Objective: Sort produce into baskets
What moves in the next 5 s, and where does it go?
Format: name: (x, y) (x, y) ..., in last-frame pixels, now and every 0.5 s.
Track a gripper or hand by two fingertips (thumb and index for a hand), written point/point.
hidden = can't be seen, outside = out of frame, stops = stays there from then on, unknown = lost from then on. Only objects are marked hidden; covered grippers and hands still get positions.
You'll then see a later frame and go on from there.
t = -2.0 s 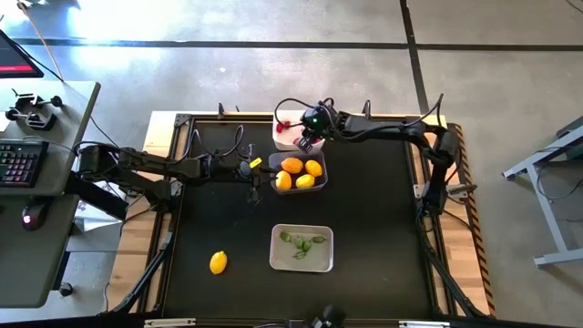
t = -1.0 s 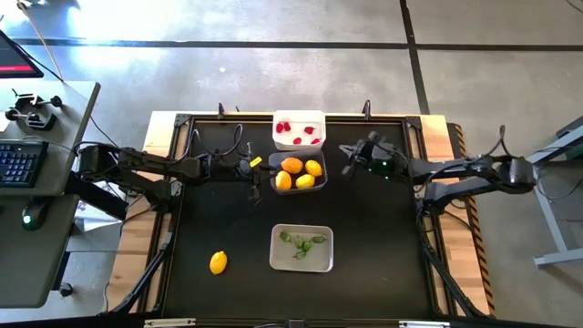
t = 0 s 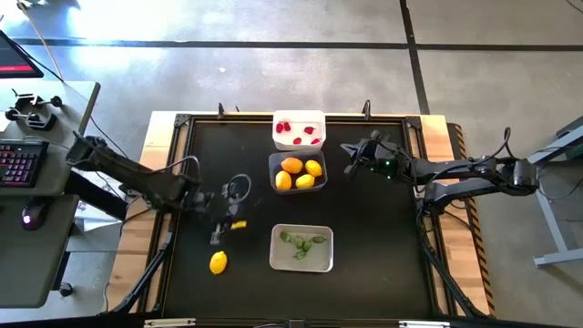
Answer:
yellow lemon: (218, 262) (218, 262) hidden (218, 262) (221, 257) (225, 252) (231, 243) (249, 211) (268, 180) (280, 160) (281, 162)
left gripper: (234, 230)/(239, 222) (213, 256)/(222, 249) (205, 270)/(221, 260) (210, 269)/(226, 258) (214, 264)/(230, 253) (219, 258)/(233, 247) (225, 249)/(238, 238) (244, 218)/(255, 206) (263, 187)/(272, 174) (276, 167)/(284, 153) (278, 169)/(285, 155)

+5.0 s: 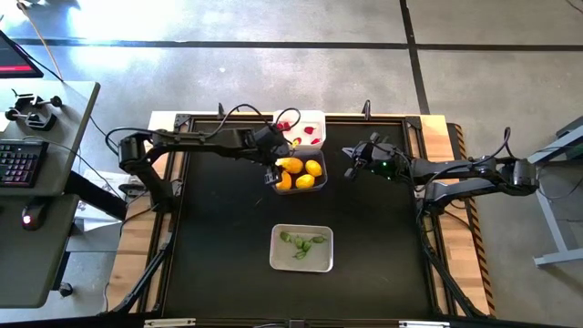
left gripper: (278, 169)/(285, 155) (277, 174)/(287, 158) (281, 172)/(285, 159) (275, 169)/(275, 159) (256, 167)/(256, 158) (243, 165)/(243, 160) (238, 166)/(238, 164) (230, 163)/(230, 161) stops
right gripper: (342, 150)/(343, 148) (342, 150)/(343, 148) (339, 153)/(340, 150) (338, 157)/(338, 155) (337, 165)/(337, 163) (343, 170)/(343, 168) (357, 170)/(357, 168) (366, 167)/(366, 165) (369, 164)/(369, 162) (370, 160)/(371, 159) (372, 157)/(373, 156)

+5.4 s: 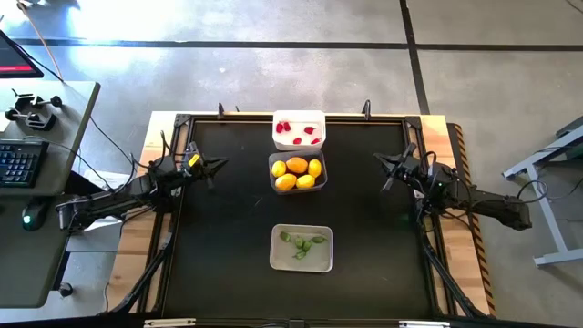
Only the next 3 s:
human hand: outside outside outside outside (8, 220)/(31, 214) (11, 216)/(29, 203) (12, 215)/(28, 199)

